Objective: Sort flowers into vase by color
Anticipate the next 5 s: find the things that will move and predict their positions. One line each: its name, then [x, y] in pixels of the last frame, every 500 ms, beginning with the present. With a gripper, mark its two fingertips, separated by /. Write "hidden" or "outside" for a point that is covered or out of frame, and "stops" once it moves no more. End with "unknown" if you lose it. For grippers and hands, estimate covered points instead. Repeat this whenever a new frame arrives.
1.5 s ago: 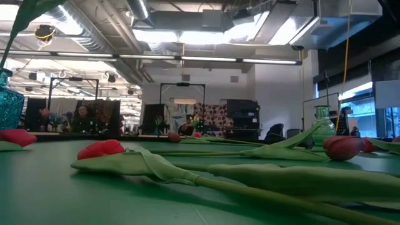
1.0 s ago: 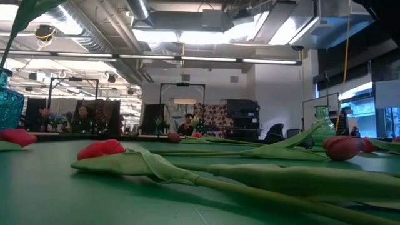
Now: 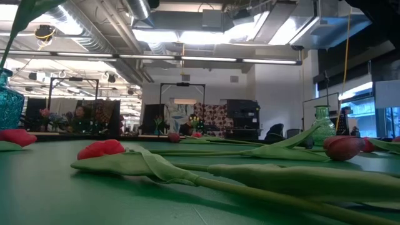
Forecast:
robot's left gripper: outside outside outside outside outside outside outside outside outside [10, 12]/outside [39, 26]/[21, 8]

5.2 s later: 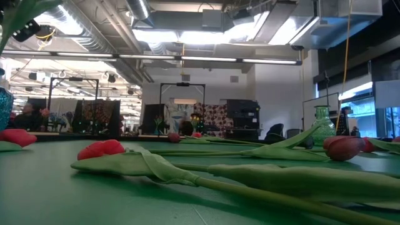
dark blue tulip: [272, 144] [272, 144] [272, 144] [272, 144] [272, 144] [271, 144] [263, 140] [225, 84] hidden hidden hidden
leafy tulip stem: [16, 20] [26, 28] [28, 29] stops
robot's left gripper: [29, 23]/[9, 1] outside outside outside outside outside outside outside outside outside outside
robot's right gripper: outside outside outside [246, 49]/[251, 57] [275, 126]/[301, 121] [265, 142]/[291, 142] [265, 155]/[266, 155] [218, 73]/[218, 74] outside outside outside

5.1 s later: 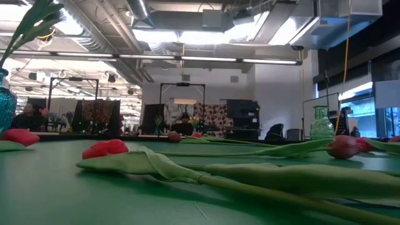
dark blue tulip: hidden hidden hidden hidden hidden [9, 19] [11, 19] [12, 24] [13, 28] [16, 27] [17, 26]

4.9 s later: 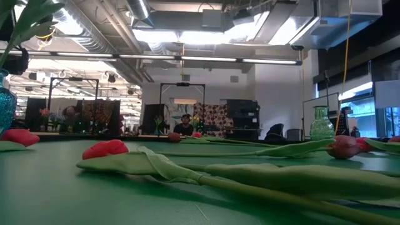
dark purple tulip: [295, 179] [295, 179] [295, 179] [295, 179] [295, 179] [295, 179] [291, 178] [270, 162] [211, 112] [183, 142] [178, 151]
robot's right gripper: outside outside outside outside outside/[293, 27] outside outside [313, 169]/[313, 168] [238, 82]/[238, 82] [221, 126]/[218, 125] [228, 107]/[212, 89]

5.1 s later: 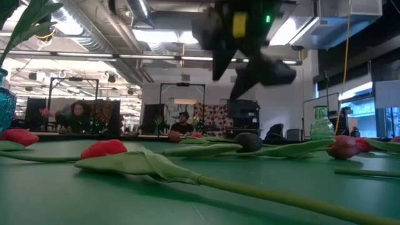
bright red tulip: [174, 172] [174, 172] [174, 172] [174, 172] [174, 172] [174, 172] [174, 172] [174, 172] [174, 172] [174, 172] [202, 175]
robot's left gripper: outside outside outside outside [27, 38]/[2, 4] [96, 46]/[96, 25] [122, 46]/[127, 30] outside outside outside outside
robot's right gripper: [233, 98]/[218, 79] [263, 58]/[252, 40] [303, 30]/[285, 12] [338, 28]/[311, 15] [348, 31]/[320, 21] [354, 33]/[324, 23] [350, 31]/[322, 23] [252, 88]/[241, 83] [213, 104]/[231, 110] [214, 144]/[226, 148] [212, 145]/[222, 149]

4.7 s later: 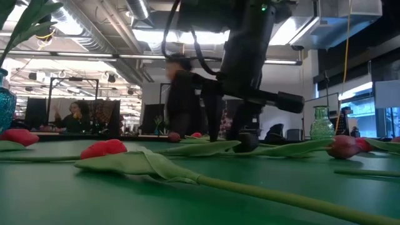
bright red tulip: [174, 172] [220, 178] [266, 184] [312, 189] stops
robot's right gripper: [214, 145]/[225, 149] [211, 151]/[217, 153] [179, 84]/[180, 84] outside outside outside outside outside outside outside outside

